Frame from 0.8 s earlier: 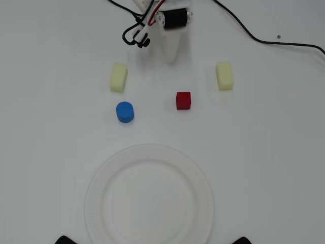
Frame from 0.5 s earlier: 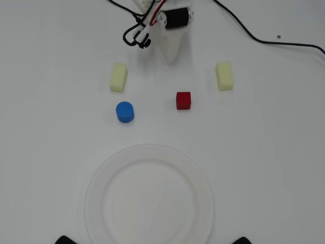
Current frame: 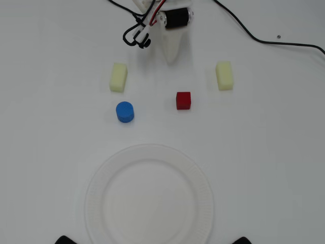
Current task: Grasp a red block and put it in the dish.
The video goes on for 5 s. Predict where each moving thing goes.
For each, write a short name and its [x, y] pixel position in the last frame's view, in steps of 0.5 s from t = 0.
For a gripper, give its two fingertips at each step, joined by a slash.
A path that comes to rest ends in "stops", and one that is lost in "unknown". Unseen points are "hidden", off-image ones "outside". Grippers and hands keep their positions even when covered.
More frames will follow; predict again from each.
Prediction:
red block: [183, 101] [183, 101] [183, 101] [183, 101] [183, 99] [181, 94] [172, 78] [157, 114] [146, 144] [153, 145] [158, 156]
white robot gripper: [171, 63]/[171, 60] [178, 67]/[178, 63] [189, 87]/[187, 72] [195, 120]/[189, 86] [184, 120]/[182, 93] [177, 106]/[179, 91] [168, 88]/[171, 76] [151, 126]/[155, 111] [140, 155]/[144, 139] [148, 148]/[151, 130] [156, 113]/[157, 93]

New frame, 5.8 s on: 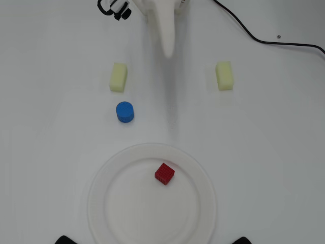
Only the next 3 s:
white robot gripper: [169, 57]/[166, 33] [171, 60]/[169, 45] [173, 62]/[172, 58] stops

